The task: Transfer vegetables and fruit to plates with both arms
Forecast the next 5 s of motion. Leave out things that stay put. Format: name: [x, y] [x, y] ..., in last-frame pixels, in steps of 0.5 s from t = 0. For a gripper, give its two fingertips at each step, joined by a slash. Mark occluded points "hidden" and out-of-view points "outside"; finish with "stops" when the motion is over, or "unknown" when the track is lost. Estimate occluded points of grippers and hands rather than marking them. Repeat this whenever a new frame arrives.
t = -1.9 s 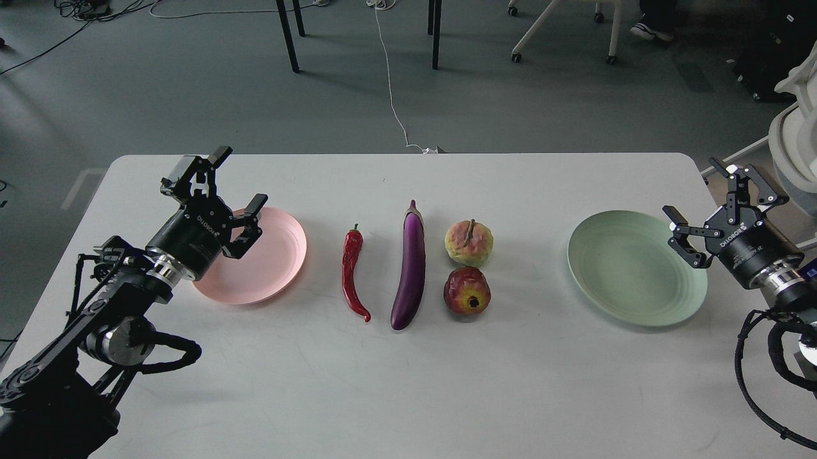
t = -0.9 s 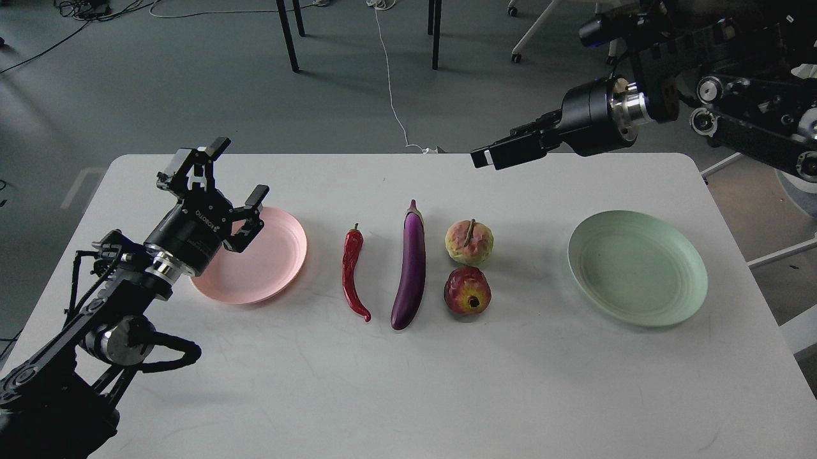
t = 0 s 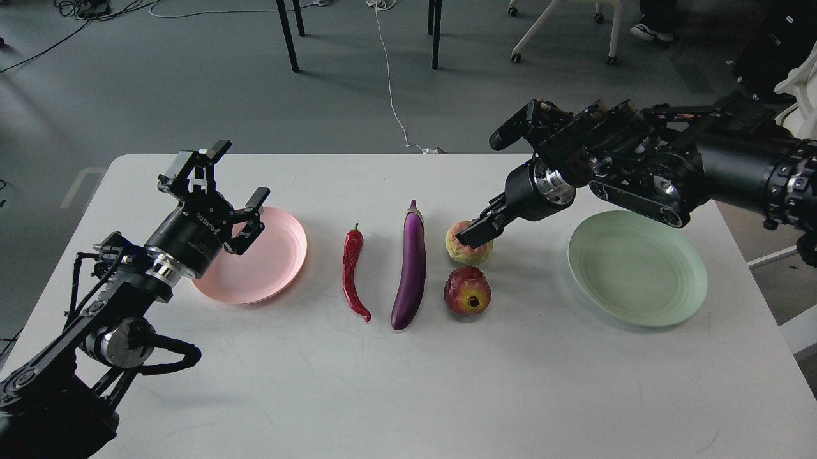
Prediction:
yellow-pink peach: [468, 242] [468, 242] [467, 244] [467, 243] [520, 198] [636, 222] [656, 233] [651, 229] [651, 228] hidden hidden
robot's right gripper: [459, 241]/[491, 211] [454, 248]/[483, 214] [448, 255]/[477, 223] [455, 253]/[471, 235] [492, 208]/[505, 194] [651, 230]/[668, 218] [643, 247]/[677, 222] [615, 232]/[650, 204] [492, 267]/[516, 230] [451, 294]/[473, 256] [452, 300]/[468, 272]

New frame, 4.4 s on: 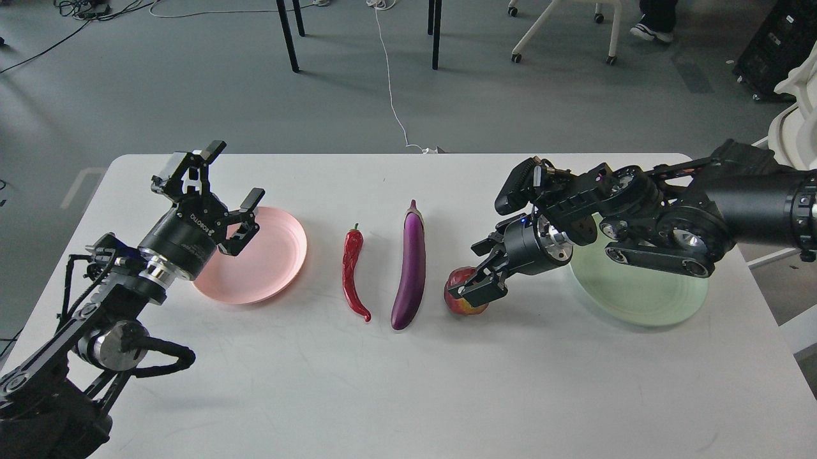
red pomegranate: [467, 291] [467, 291] [488, 253] [586, 246] [644, 266] stops
robot's left gripper: [225, 145]/[264, 189] [223, 147]/[262, 191] [221, 147]/[260, 191] [225, 146]/[264, 190] [231, 144]/[270, 188] [224, 125]/[259, 172] [362, 144]/[347, 175] [438, 209]/[397, 192] [423, 225]/[381, 208] [416, 236]/[374, 223] [415, 239]/[373, 227]
robot's right gripper: [456, 294]/[477, 256] [453, 301]/[472, 266] [458, 284]/[469, 268] [587, 233]/[601, 217] [628, 270]/[660, 241] [605, 139]/[639, 148] [691, 61]/[647, 116] [748, 66]/[700, 117] [755, 73]/[707, 123] [757, 82]/[710, 132] [755, 93]/[710, 142]

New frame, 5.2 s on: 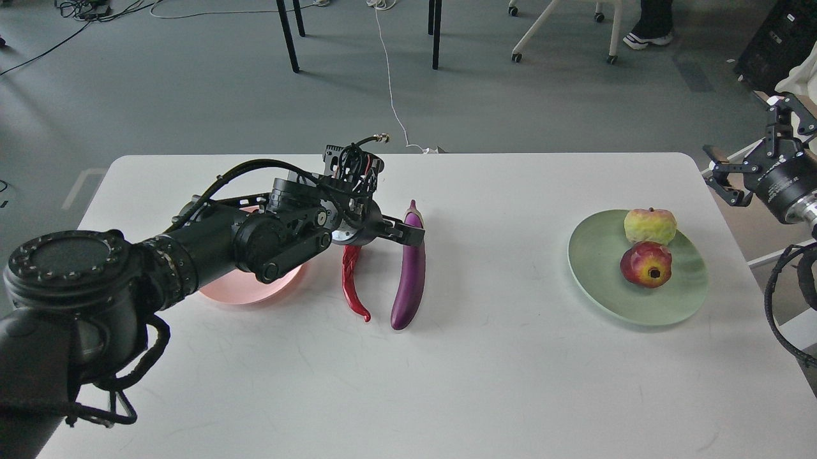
purple eggplant: [411, 268] [411, 268] [411, 268] [421, 259] [447, 237] [474, 215] [332, 226] [238, 257] [250, 261] [237, 265] [242, 263]
robot's left gripper: [416, 239]/[374, 226] [434, 246]/[391, 232] [436, 255]/[395, 240] [428, 276]/[392, 261] [408, 267]/[403, 265] [477, 215]/[471, 214] [345, 211]/[338, 211] [248, 253]/[234, 252] [251, 243]/[207, 240] [345, 237]/[304, 224] [397, 256]/[357, 238]
robot's right gripper: [754, 95]/[709, 144] [755, 96]/[710, 145] [759, 97]/[714, 146] [761, 97]/[715, 146] [761, 97]/[715, 146] [759, 97]/[714, 147] [751, 98]/[707, 148] [737, 103]/[695, 152] [731, 103]/[690, 152] [730, 104]/[688, 153] [734, 110]/[694, 159]

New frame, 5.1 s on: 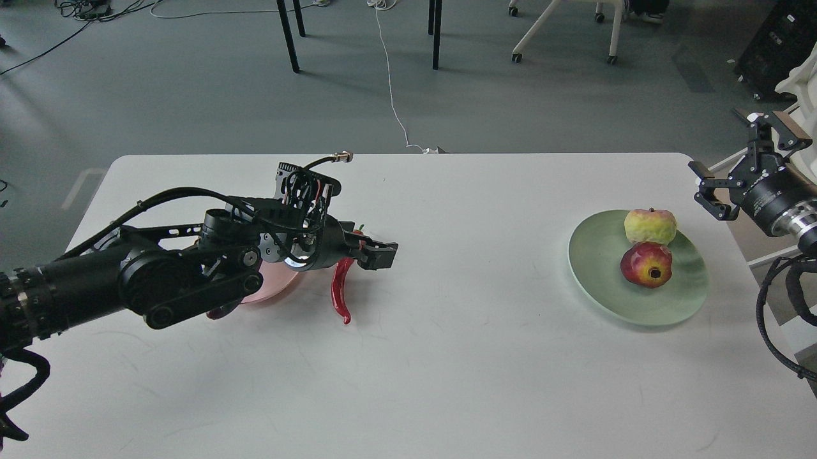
red chili pepper: [343, 273] [343, 273] [343, 273] [352, 268] [380, 253] [341, 236] [260, 252] [243, 238] [206, 235] [210, 247] [221, 251]
robot's left gripper: [393, 254]/[353, 236] [384, 252]/[344, 236] [374, 263]/[337, 246] [361, 257]/[350, 252] [395, 251]/[388, 247] [340, 215]/[333, 212] [272, 237]/[265, 234] [259, 218]/[251, 216] [216, 213]/[206, 211] [235, 227]/[197, 219] [280, 93]/[252, 122]

